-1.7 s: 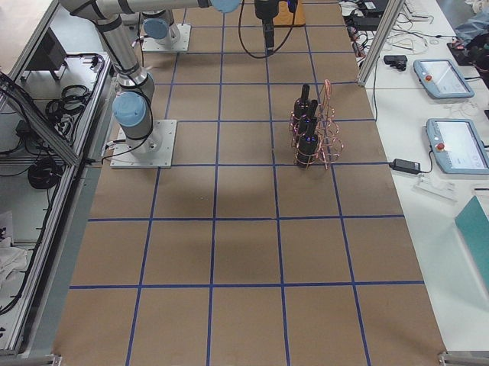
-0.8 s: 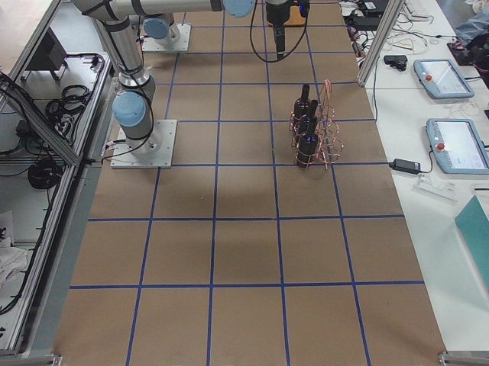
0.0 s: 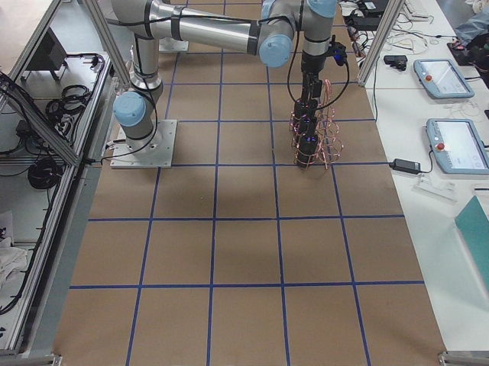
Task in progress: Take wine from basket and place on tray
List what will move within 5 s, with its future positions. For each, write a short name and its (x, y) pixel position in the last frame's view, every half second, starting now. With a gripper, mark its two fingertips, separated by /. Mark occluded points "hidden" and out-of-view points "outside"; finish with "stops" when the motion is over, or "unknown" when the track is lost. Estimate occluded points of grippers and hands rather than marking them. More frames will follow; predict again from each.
dark wine bottle: (308, 127) (308, 127) (309, 127) (309, 127) (297, 107) (283, 86) (267, 71) (260, 63) stops
robot's right gripper: (306, 86)/(311, 102) (312, 96)/(318, 111) (311, 104)/(314, 114) (312, 105)/(314, 110) (312, 80)/(313, 86) (285, 59)/(285, 65) (267, 43)/(267, 48) (261, 35)/(260, 39) (265, 36)/(264, 40) (265, 38)/(264, 42) (256, 39)/(255, 44)

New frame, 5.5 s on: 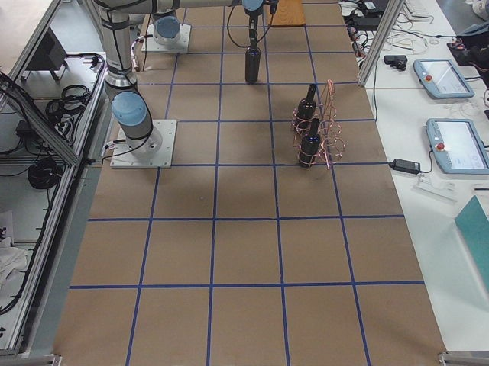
dark wine bottle: (252, 62) (251, 62) (251, 63) (251, 63) (251, 63) (251, 63) (251, 63) (251, 63) (251, 63) (258, 55) (265, 46)
robot's left gripper: outside outside outside outside outside/(263, 1) (258, 10)/(257, 20) (256, 24)/(255, 35) (254, 32)/(252, 43) (253, 36)/(251, 45) (253, 38)/(251, 44) (254, 37)/(253, 41)
robot's right gripper: (254, 39)/(253, 43) (254, 38)/(253, 44) (255, 28)/(254, 40) (260, 26)/(258, 39) (261, 36)/(261, 51) stops

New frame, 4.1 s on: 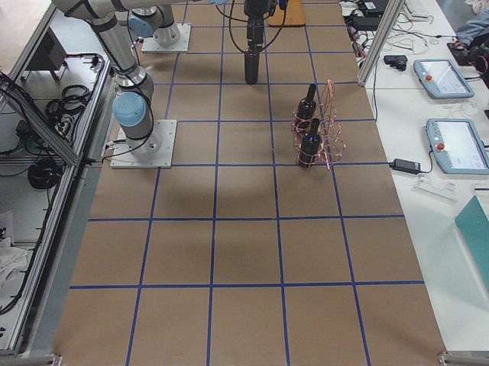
dark wine bottle: (251, 63) (259, 53) (266, 44) (274, 35) (281, 11) (283, 4) stops
robot's left gripper: (253, 36)/(251, 45) (252, 39)/(251, 44) (256, 36)/(255, 39) (273, 11)/(273, 14) outside outside outside outside outside outside outside

